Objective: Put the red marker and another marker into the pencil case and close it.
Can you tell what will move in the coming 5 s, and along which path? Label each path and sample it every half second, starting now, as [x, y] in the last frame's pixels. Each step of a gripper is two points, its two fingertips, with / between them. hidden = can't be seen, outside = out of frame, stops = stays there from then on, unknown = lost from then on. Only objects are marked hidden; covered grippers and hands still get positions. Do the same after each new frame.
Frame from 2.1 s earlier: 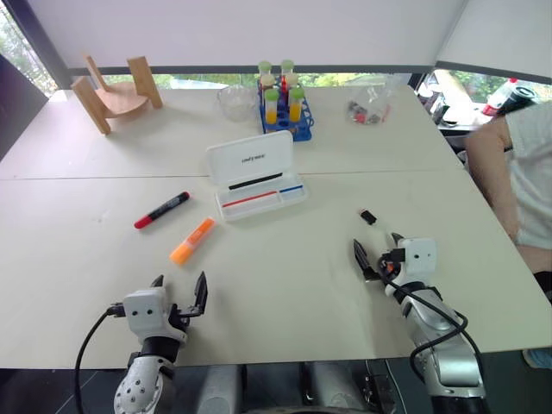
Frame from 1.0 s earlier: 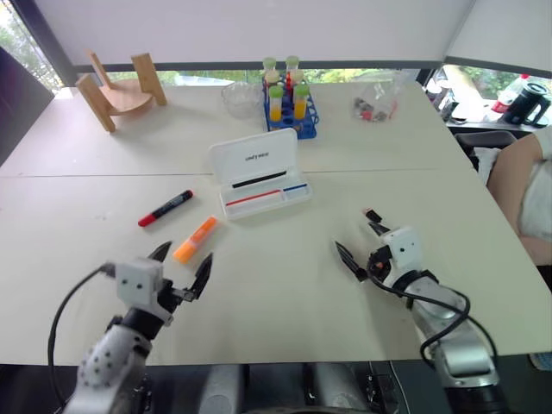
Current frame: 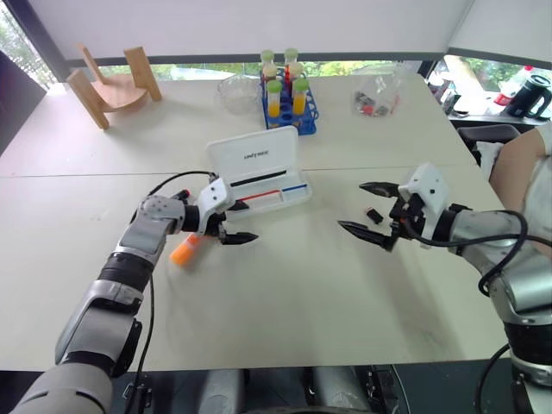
translucent white pencil case: [258, 175] [265, 199] [265, 225] stops
black marker with red cap: [163, 210] [163, 210] [163, 210] [163, 210] [163, 210] [162, 212] [185, 211] [240, 209] [260, 233] stops
left gripper: [250, 207]/[259, 237] [252, 237]/[255, 242] [248, 258]/[251, 271] [211, 232]/[223, 256] [123, 188]/[158, 210] [156, 200]/[174, 213] [189, 204]/[193, 210] [246, 201]/[248, 210] [259, 209]/[263, 229] [198, 188]/[217, 216] [186, 212]/[203, 228]
right gripper: [337, 222]/[359, 186] [336, 209]/[358, 173] [334, 204]/[357, 168] [330, 202]/[353, 166] [326, 198]/[348, 162] [329, 205]/[347, 166] [338, 228]/[349, 186] [344, 244]/[350, 200] [343, 245]/[351, 200] [342, 242]/[350, 198] [340, 239]/[348, 195]

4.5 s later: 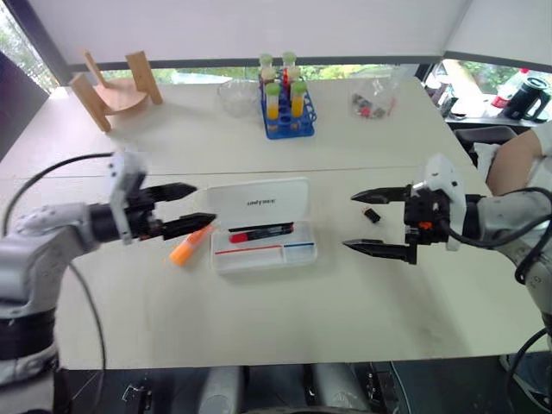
orange highlighter: [192, 241] [186, 238] [181, 240] [211, 247] [241, 254] [240, 255] [240, 255] [240, 255] [241, 256] stops
left gripper: [198, 188]/[217, 216] [186, 212]/[203, 228] [179, 235]/[193, 241] [210, 242]/[219, 254] [240, 248]/[244, 266] [239, 244]/[244, 270] [216, 235]/[228, 271] [185, 235]/[199, 259] [201, 240]/[202, 244] [212, 248]/[213, 251] [199, 240]/[201, 243]
right gripper: [342, 242]/[350, 198] [340, 239]/[348, 195] [338, 236]/[346, 192] [339, 242]/[344, 197] [339, 248]/[342, 202] [340, 256]/[342, 209] [345, 243]/[354, 205] [350, 223]/[369, 196] [345, 224]/[362, 195] [346, 239]/[359, 208] [359, 223]/[378, 204]

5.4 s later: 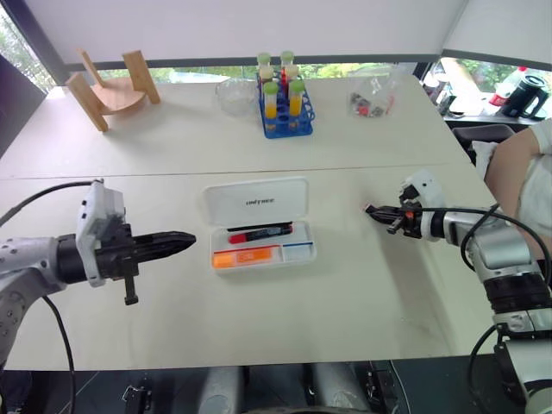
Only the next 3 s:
translucent white pencil case: [261, 224] [261, 224] [261, 224] [261, 224] [261, 228] [261, 244] [259, 246]
small black eraser: [373, 212] [319, 228] [298, 254] [297, 251] [297, 251] [297, 251] hidden
left gripper: [195, 235]/[197, 240] [197, 231]/[198, 235] [200, 235]/[202, 239] [201, 212]/[203, 216] [216, 183]/[218, 186] [232, 239]/[233, 243] [210, 244]/[211, 248]
right gripper: [369, 215]/[376, 208] [318, 233]/[322, 224] [303, 261]/[299, 244] [308, 260]/[304, 221] [321, 240]/[322, 195] [326, 236]/[332, 193] [324, 234]/[330, 191]

